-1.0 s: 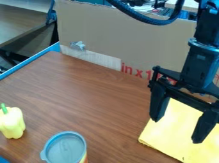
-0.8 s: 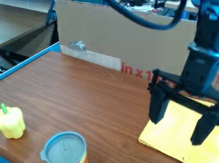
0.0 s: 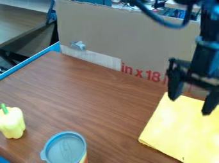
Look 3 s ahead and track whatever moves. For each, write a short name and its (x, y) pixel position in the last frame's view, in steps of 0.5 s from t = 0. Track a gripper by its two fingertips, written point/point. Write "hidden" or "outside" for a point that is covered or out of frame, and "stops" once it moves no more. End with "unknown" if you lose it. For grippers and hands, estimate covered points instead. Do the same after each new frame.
yellow folded cloth: (189, 131) (189, 131) (189, 131) (172, 128) (143, 118) (114, 108) (86, 99)
black robot gripper: (172, 100)/(205, 114) (177, 121)/(207, 134) (174, 135)/(202, 148) (153, 129)/(180, 143) (119, 109)/(147, 121) (85, 88)/(113, 98) (51, 68)/(79, 76)

